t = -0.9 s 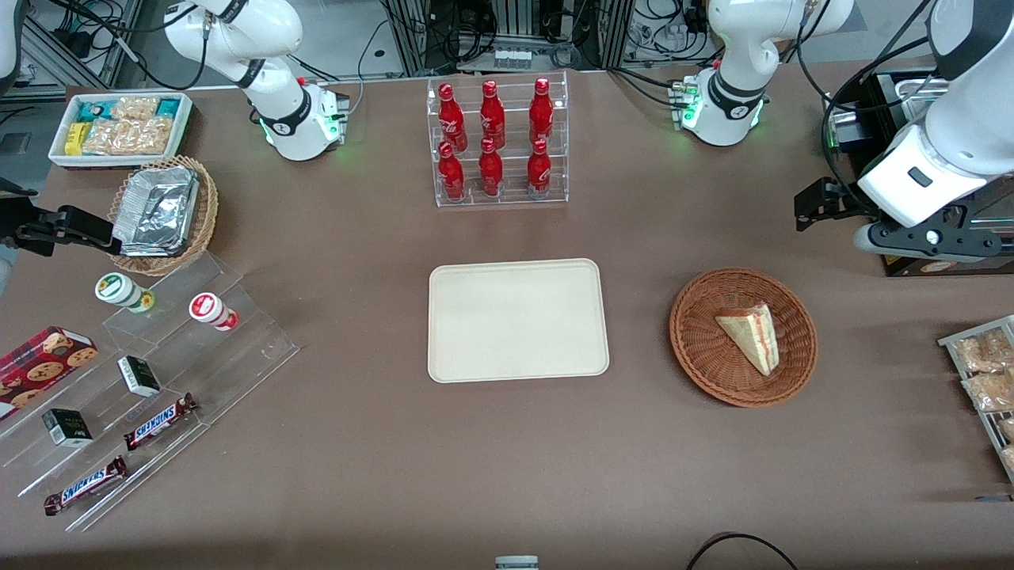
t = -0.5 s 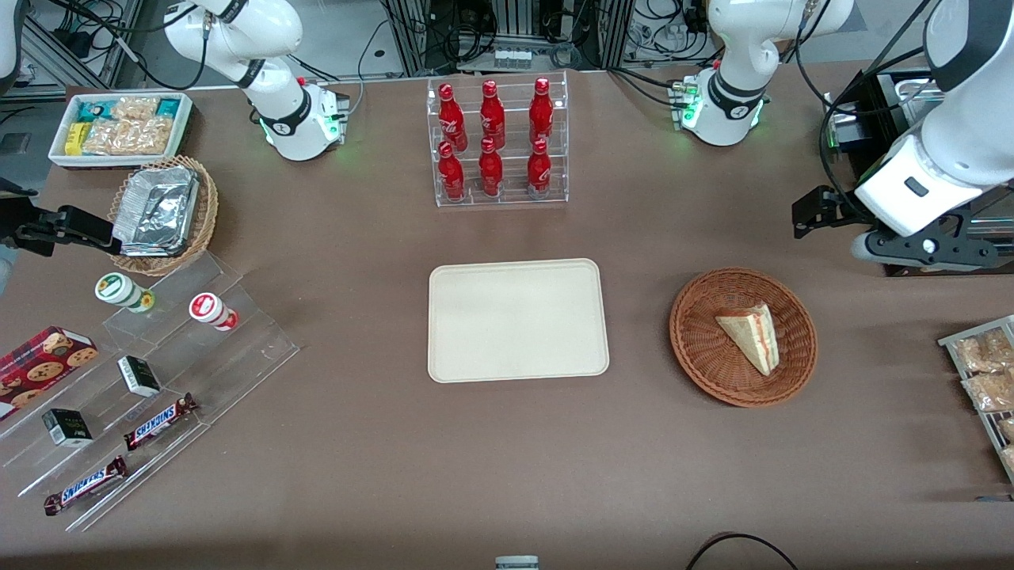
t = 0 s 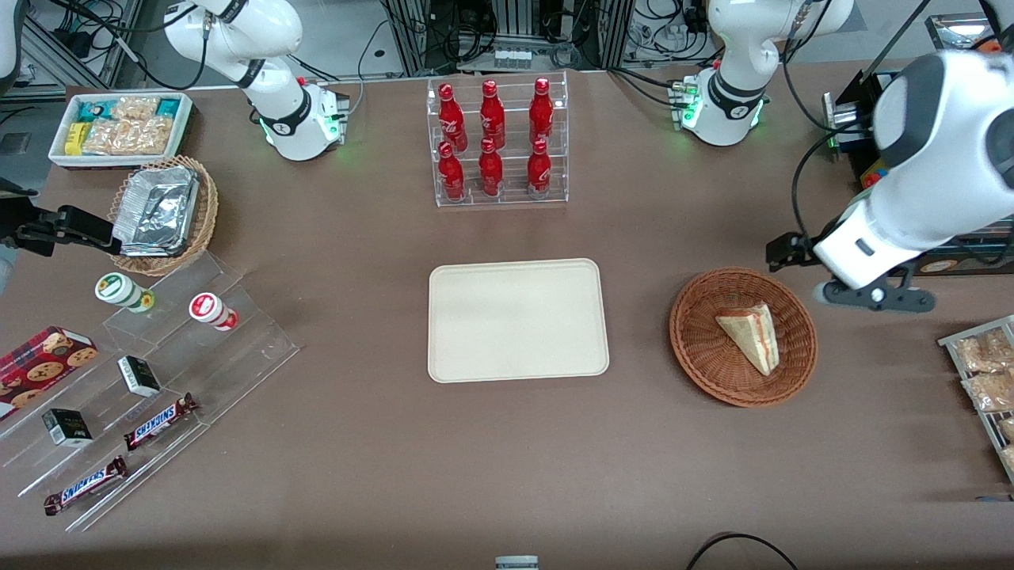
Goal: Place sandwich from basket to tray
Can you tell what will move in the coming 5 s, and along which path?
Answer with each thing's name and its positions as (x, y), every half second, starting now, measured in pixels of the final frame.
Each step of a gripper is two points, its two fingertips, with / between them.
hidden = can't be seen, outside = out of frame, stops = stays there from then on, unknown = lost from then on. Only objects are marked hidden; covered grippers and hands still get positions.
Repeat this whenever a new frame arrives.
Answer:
triangular sandwich: (754, 334) (754, 334) (754, 334) (754, 334) (754, 334) (756, 334) (717, 338) (611, 342) (542, 329) (530, 325) (526, 326)
gripper: (775, 266)/(834, 272) (747, 302)/(795, 305) (747, 316)/(789, 304) (746, 331)/(776, 305) (735, 335)/(764, 310) (742, 326)/(754, 316) (721, 323)/(729, 319) (605, 319)/(614, 316) (533, 308)/(541, 305) (523, 304)/(531, 301) (520, 307)/(527, 303)

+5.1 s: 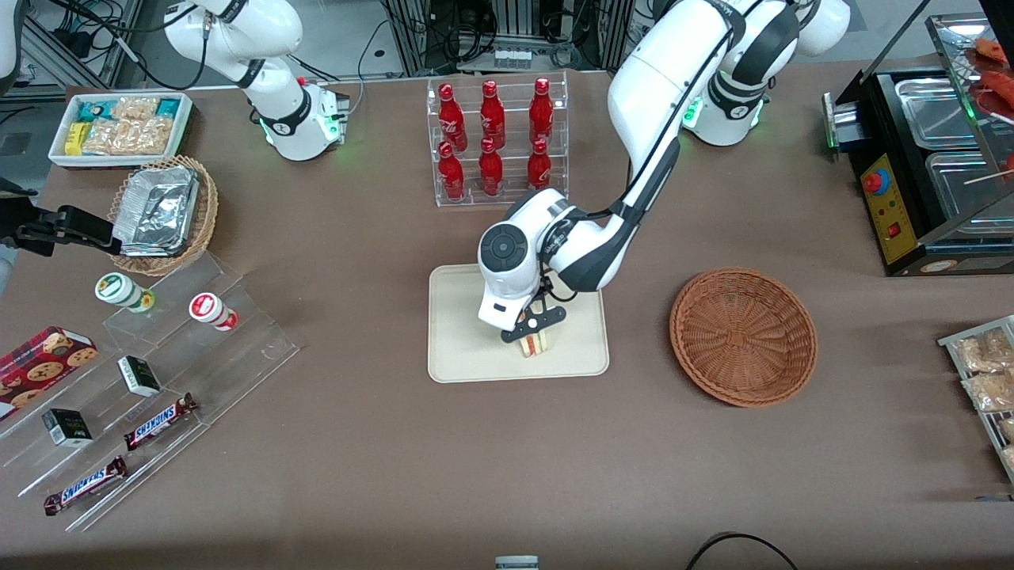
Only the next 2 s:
gripper: (519, 308)/(527, 304) (507, 316)/(536, 304) (499, 309)/(541, 293) (552, 311)/(602, 294) (675, 313)/(731, 308)

